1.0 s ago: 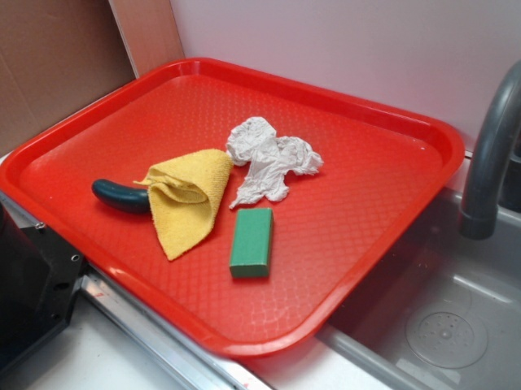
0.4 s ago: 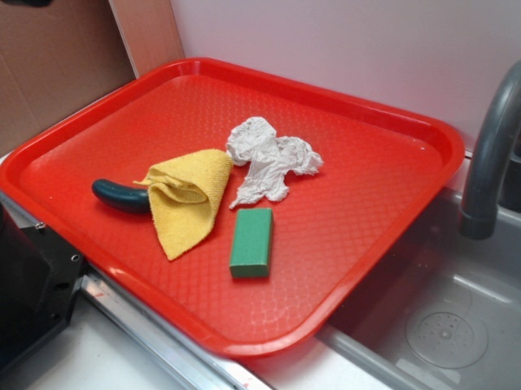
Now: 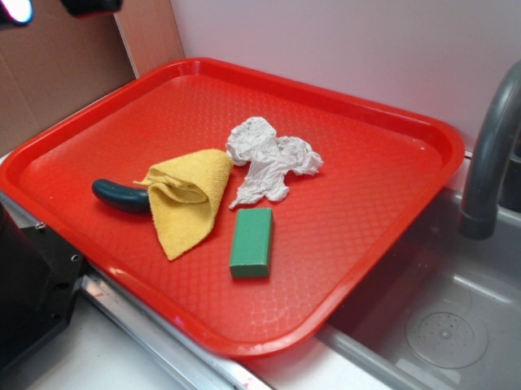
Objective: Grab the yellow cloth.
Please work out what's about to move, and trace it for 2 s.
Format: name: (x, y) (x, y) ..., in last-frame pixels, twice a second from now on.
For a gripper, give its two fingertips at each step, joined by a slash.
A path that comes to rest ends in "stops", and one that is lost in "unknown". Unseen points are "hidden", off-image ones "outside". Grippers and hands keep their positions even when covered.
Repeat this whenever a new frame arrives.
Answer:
robot's right gripper: (37, 28)/(109, 17) (117, 97)/(186, 81) (173, 167)/(237, 161) (187, 189)/(246, 189) (195, 190)/(235, 190)

